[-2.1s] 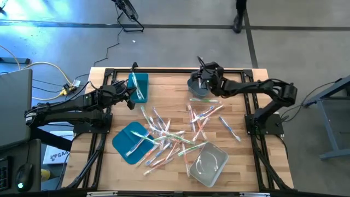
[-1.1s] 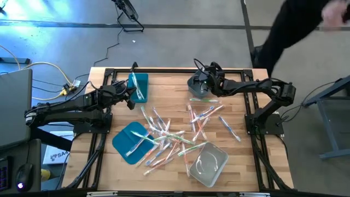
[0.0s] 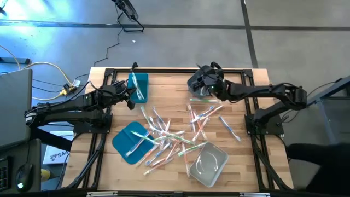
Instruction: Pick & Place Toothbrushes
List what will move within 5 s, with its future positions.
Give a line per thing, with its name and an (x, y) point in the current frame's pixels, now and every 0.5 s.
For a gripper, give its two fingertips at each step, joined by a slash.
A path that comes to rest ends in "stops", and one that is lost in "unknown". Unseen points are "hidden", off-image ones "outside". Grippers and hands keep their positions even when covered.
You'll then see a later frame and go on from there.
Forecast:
robot's right gripper: (197, 74)/(201, 72) (188, 88)/(191, 85) (187, 91)/(190, 87) (187, 91)/(190, 88) (189, 92)/(192, 88) (194, 97)/(196, 93) (207, 110)/(209, 108) (217, 114)/(220, 112) (220, 116)/(222, 114) (221, 117)/(225, 113) (223, 123)/(227, 118)

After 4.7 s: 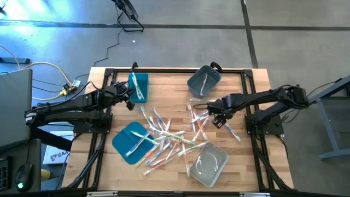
blue wrapped toothbrush: (230, 129) (230, 129) (230, 129) (229, 129) (229, 130) (228, 127) (221, 119) (209, 110) (200, 115) (199, 133) (200, 147)
robot's right gripper: (223, 119)/(227, 115) (225, 124)/(229, 119) (228, 128)/(232, 124) (227, 130)/(230, 126) (227, 128)/(227, 128) (225, 126)/(225, 126) (221, 121)/(222, 120) (212, 112)/(213, 111) (200, 117)/(200, 116) (198, 135)/(198, 134) (200, 150)/(200, 149)

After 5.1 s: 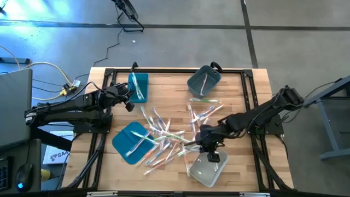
blue wrapped toothbrush: (201, 149) (206, 158) stops
robot's right gripper: (201, 152)/(201, 151) (205, 160)/(205, 159) (206, 162)/(206, 160) (207, 164)/(205, 158) (203, 163)/(202, 158) (202, 150)/(201, 149) (196, 137)/(196, 137) (195, 121)/(195, 121) (201, 107)/(201, 107) (192, 108)/(192, 108) (200, 96)/(200, 96)

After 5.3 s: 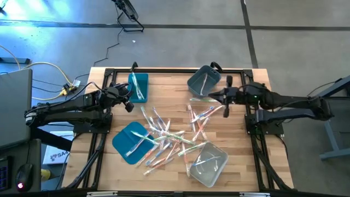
robot's left gripper: (134, 92)/(134, 92) (134, 91)/(134, 92) (134, 91)/(134, 92) (134, 91)/(134, 92) (138, 95)/(138, 96) (143, 102)/(143, 102) (146, 115)/(146, 115) (148, 114)/(148, 114) (150, 111)/(150, 111) (152, 118)/(152, 118) (146, 124)/(146, 124)

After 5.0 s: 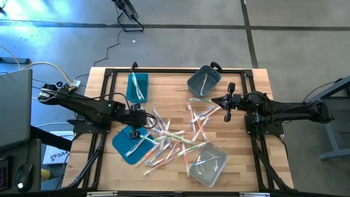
robot's left gripper: (146, 124)/(146, 124) (144, 123)/(144, 127) (141, 121)/(142, 124) (142, 122)/(143, 124) (142, 122)/(143, 124) (142, 120)/(143, 126) (142, 120)/(143, 126) (142, 125)/(142, 130) (145, 130)/(145, 135) stops

